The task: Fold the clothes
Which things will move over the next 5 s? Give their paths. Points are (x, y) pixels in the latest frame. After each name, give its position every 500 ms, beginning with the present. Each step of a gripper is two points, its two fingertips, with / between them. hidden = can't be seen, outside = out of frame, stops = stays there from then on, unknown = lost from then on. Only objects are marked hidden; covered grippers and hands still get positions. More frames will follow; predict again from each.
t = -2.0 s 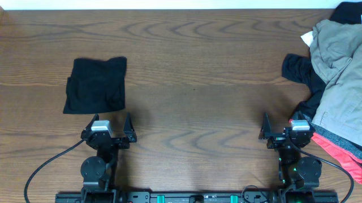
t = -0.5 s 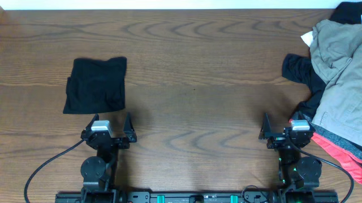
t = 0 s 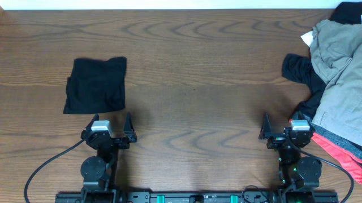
khaki shorts: (341, 81) (341, 81) (341, 81) (341, 81) (341, 81) (341, 80) (341, 80) (333, 80) (291, 80) (255, 78) (243, 76)
robot's left gripper: (98, 116)/(128, 115) (98, 116)/(128, 115) (96, 113)/(125, 111) (91, 98)/(123, 93) (93, 96)/(125, 91) (94, 95)/(125, 91) (94, 95)/(125, 90) (94, 94)/(125, 89) (93, 92)/(125, 88) (93, 92)/(125, 88) (97, 92)/(127, 88)
robot's right gripper: (265, 114)/(296, 112) (265, 113)/(296, 112) (268, 112)/(300, 112) (270, 101)/(302, 103) (313, 106)/(343, 119) (315, 111)/(339, 124) (316, 116)/(323, 119) (317, 101)/(317, 101) (242, 66)/(242, 66) (195, 64)/(196, 63) (204, 59)/(225, 51)

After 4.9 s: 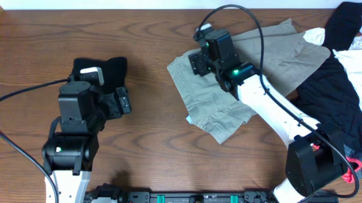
khaki shorts: (243, 76) (243, 76) (243, 76) (241, 76) (239, 72) (232, 87) (231, 91) (230, 90) (229, 89) stops
robot's left gripper: (95, 92)/(126, 88) (113, 93)/(141, 90) (125, 96)/(152, 95) (125, 96)/(152, 95) (125, 96)/(152, 95) (130, 98)/(156, 97) (133, 98)/(158, 97) (149, 94)/(176, 100) (162, 89)/(189, 99) (184, 91)/(210, 106) (201, 100)/(226, 119)
robot's right gripper: (193, 57)/(212, 48) (252, 78)/(275, 78) (250, 104)/(271, 106) (244, 111)/(244, 111) (244, 59)/(244, 59) (248, 64)/(248, 64) (245, 65)/(245, 65) (244, 57)/(244, 57) (235, 58)/(235, 58) (232, 60)/(232, 60) (223, 60)/(223, 60)

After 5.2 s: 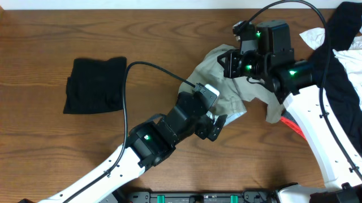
khaki shorts: (227, 87) (224, 86) (222, 85) (215, 85) (203, 87) (190, 90) (183, 92) (184, 94) (184, 92) (183, 90) (180, 90)
robot's left gripper: (203, 98)/(228, 117) (204, 95)/(230, 112) (214, 100)/(215, 101) (178, 80)/(178, 81) (154, 71)/(155, 72) (134, 61)/(135, 61) (136, 60)/(137, 60) (136, 59)/(137, 59) (136, 59)/(137, 59) (129, 59)/(130, 59) (104, 61)/(105, 61)
robot's right gripper: (218, 59)/(218, 59) (210, 62)/(210, 62) (208, 63)/(208, 63) (233, 66)/(242, 65) (244, 94)/(257, 92) (224, 121)/(237, 116) (211, 129)/(226, 120) (221, 130)/(237, 125) (235, 125)/(235, 125) (247, 88)/(247, 88) (296, 70)/(296, 70)

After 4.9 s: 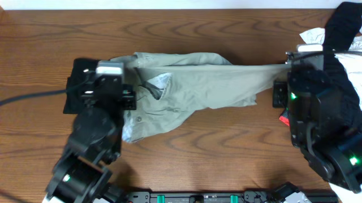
khaki shorts: (182, 89) (183, 89) (186, 87) (189, 86) (189, 84) (189, 83) (189, 83) (190, 84) (184, 79) stops
robot's left gripper: (112, 61)/(113, 61) (104, 74)/(105, 74) (124, 78)/(125, 78) (123, 24)/(136, 25) (110, 57)/(140, 59) (126, 91)/(153, 94) (136, 99)/(158, 102) (155, 104)/(155, 105) (137, 67)/(138, 67) (134, 68)/(135, 68) (134, 68)/(135, 69)
robot's right gripper: (293, 67)/(293, 67) (321, 84)/(321, 84) (327, 81)/(327, 81) (273, 11)/(293, 10) (265, 55)/(296, 52) (254, 80)/(282, 78) (253, 82)/(281, 80) (255, 82)/(279, 80) (255, 85)/(277, 84) (244, 96)/(264, 94) (237, 104)/(251, 102)

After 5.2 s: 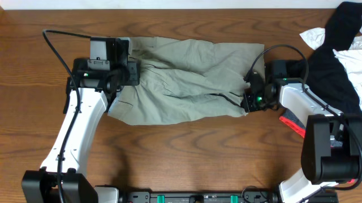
khaki shorts: (182, 81) (186, 88) (192, 99) (194, 101) stops
black garment with red waistband: (326, 120) (326, 120) (326, 120) (326, 120) (328, 120) (335, 125) (340, 128) (338, 131) stops
long black garment: (325, 58) (325, 58) (325, 58) (325, 58) (326, 58) (328, 60) (330, 62) (330, 62) (331, 62) stops
robot's right gripper: (242, 105)/(242, 105) (274, 90)/(275, 90) (262, 95)/(278, 96) (263, 86)/(279, 87) (289, 100)/(289, 100) (321, 99)/(322, 99) (342, 96)/(345, 99) (287, 76)/(290, 77) (285, 77)/(287, 77) (319, 76)/(328, 79) (281, 81)/(291, 86)

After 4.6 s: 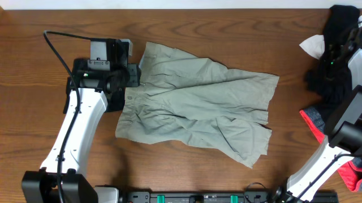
khaki shorts: (195, 103) (195, 103) (209, 94) (222, 86) stops
robot's left gripper: (129, 71)/(140, 71) (129, 71)/(141, 71) (129, 71)/(141, 71) (129, 70)/(141, 71) (131, 83)/(143, 83) (153, 104)/(164, 106) (151, 115)/(166, 117) (160, 115)/(160, 115) (143, 93)/(143, 93) (137, 96)/(145, 96) (143, 121)/(157, 116)
robot's right gripper: (312, 74)/(322, 78) (275, 83)/(285, 87) (268, 77)/(268, 77) (304, 15)/(314, 20) (287, 69)/(297, 73) (289, 83)/(301, 86) (289, 83)/(301, 86) (289, 83)/(301, 86) (288, 92)/(301, 95) (265, 105)/(276, 107) (264, 105)/(276, 106)

